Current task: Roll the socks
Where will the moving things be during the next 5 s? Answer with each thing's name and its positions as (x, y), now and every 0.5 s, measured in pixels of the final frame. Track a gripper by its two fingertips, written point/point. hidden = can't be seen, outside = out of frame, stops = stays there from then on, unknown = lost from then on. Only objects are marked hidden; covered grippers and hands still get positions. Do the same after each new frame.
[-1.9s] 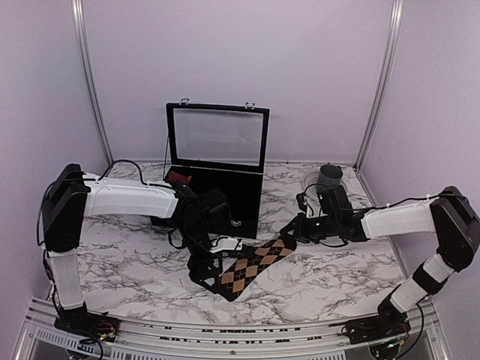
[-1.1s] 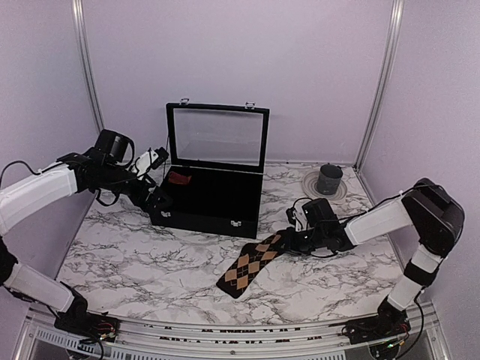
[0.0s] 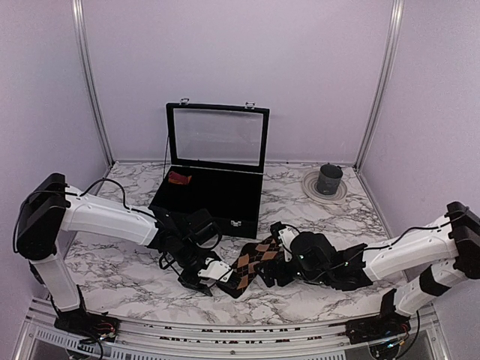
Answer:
robot's left gripper: (220, 279)/(211, 295) (224, 282)/(218, 293) (226, 286)/(226, 286) (225, 297)/(225, 297) (225, 298)/(225, 299) (226, 295)/(226, 296) (230, 295)/(230, 296) (229, 296)/(229, 296) (230, 294)/(229, 297) (224, 286)/(222, 296) (232, 282)/(228, 294)
robot's right gripper: (255, 267)/(277, 257) (263, 267)/(280, 259) (258, 288)/(274, 273) (243, 309)/(256, 290) (235, 307)/(245, 293) (249, 304)/(258, 291) (240, 304)/(248, 292) (237, 301)/(243, 294) (240, 299)/(240, 299) (250, 296)/(250, 296) (246, 289)/(246, 289)

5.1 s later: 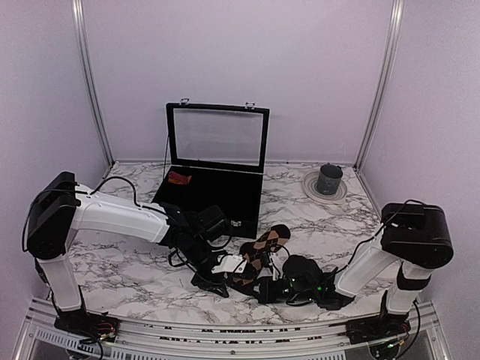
robot's left gripper: (232, 286)/(227, 297) (233, 288)/(227, 299) (236, 284)/(231, 294) (238, 276)/(234, 289) (237, 286)/(234, 295) (234, 285)/(232, 293) (236, 288)/(234, 294) (235, 289)/(234, 294) (237, 287)/(236, 292) stops
robot's right gripper: (245, 288)/(245, 288) (248, 291)/(248, 291) (249, 289)/(249, 289) (249, 292)/(249, 292) (250, 293)/(250, 293) (247, 288)/(247, 288) (251, 291)/(251, 291) (247, 288)/(247, 288) (250, 290)/(250, 290) (249, 287)/(251, 288) (250, 284)/(257, 281)

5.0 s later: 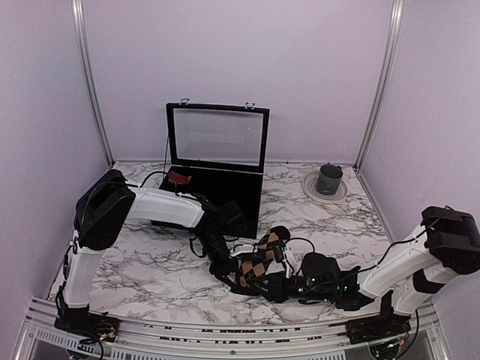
robot's left gripper: (238, 289)/(238, 290) (237, 290)/(237, 290) (238, 290)/(238, 290) (237, 291)/(237, 291) (231, 291)/(231, 296) (221, 275)/(219, 289) (222, 282)/(218, 296) (226, 285)/(224, 293) (229, 289)/(228, 291) (229, 290)/(228, 291) (229, 286)/(227, 294)
robot's right gripper: (250, 283)/(257, 282) (240, 298)/(244, 291) (248, 292)/(248, 292) (250, 294)/(250, 294) (248, 296)/(248, 296) (251, 302)/(251, 302) (253, 286)/(262, 278) (261, 278)/(285, 262) (247, 297)/(256, 282) (239, 295)/(242, 291) (241, 286)/(242, 286)

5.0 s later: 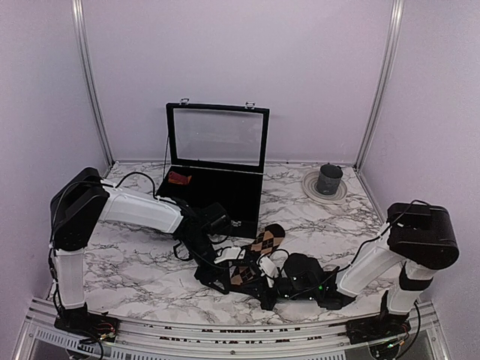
robot's left gripper: (229, 286)/(227, 294) (218, 282)/(215, 294) (230, 279)/(224, 293) (233, 282)/(228, 293) (230, 285)/(227, 291) (231, 285)/(230, 286) (224, 290)/(224, 290) (224, 291)/(224, 292) stops
robot's right gripper: (241, 286)/(242, 286) (243, 284)/(243, 284) (241, 286)/(241, 286) (236, 286)/(236, 286) (236, 286)/(236, 286) (239, 286)/(241, 285) (253, 269)/(274, 258) (265, 286)/(283, 265) (232, 300)/(237, 286) (229, 300)/(231, 293) (232, 295)/(233, 293)

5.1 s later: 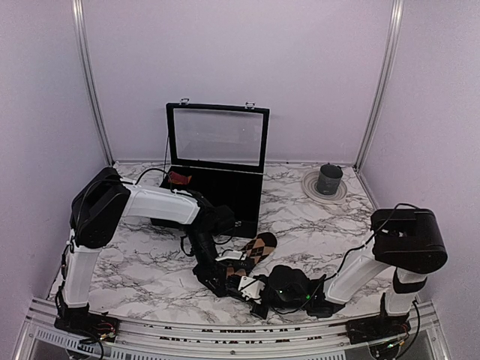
robot's left gripper: (222, 291)/(221, 296) (220, 262)/(212, 286) (227, 277)/(218, 296) (227, 280)/(218, 298) (225, 279)/(219, 293) (227, 279)/(222, 291) (229, 281)/(225, 292) (230, 284)/(229, 285) (227, 290)/(226, 291) stops
robot's right gripper: (232, 295)/(232, 295) (241, 291)/(242, 291) (238, 290)/(238, 289) (235, 285)/(235, 285) (236, 285)/(236, 285) (235, 286)/(236, 286) (236, 287)/(236, 287) (240, 286)/(243, 287) (254, 285)/(263, 280) (271, 269)/(292, 255) (242, 298)/(247, 284)

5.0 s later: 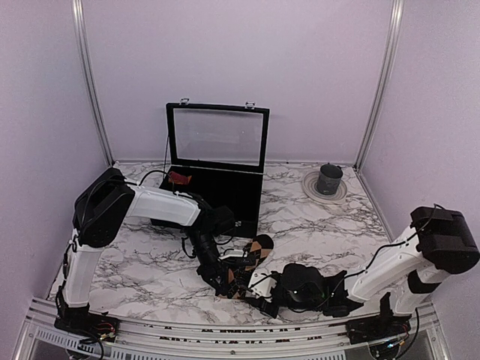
robot's left gripper: (226, 293)/(225, 294) (226, 293)/(225, 295) (226, 292)/(225, 295) (225, 279)/(222, 293) (210, 236)/(213, 258) (214, 248)/(210, 269) (229, 288)/(221, 303) (234, 286)/(229, 297) (231, 290)/(230, 292) (227, 288)/(226, 290) (227, 290)/(226, 291)
robot's right gripper: (239, 298)/(244, 285) (229, 303)/(230, 295) (231, 297)/(231, 295) (229, 295)/(229, 295) (232, 296)/(232, 296) (238, 294)/(238, 294) (239, 292)/(239, 292) (239, 292)/(239, 292) (246, 291)/(249, 287) (259, 271)/(278, 253) (264, 284)/(277, 268)

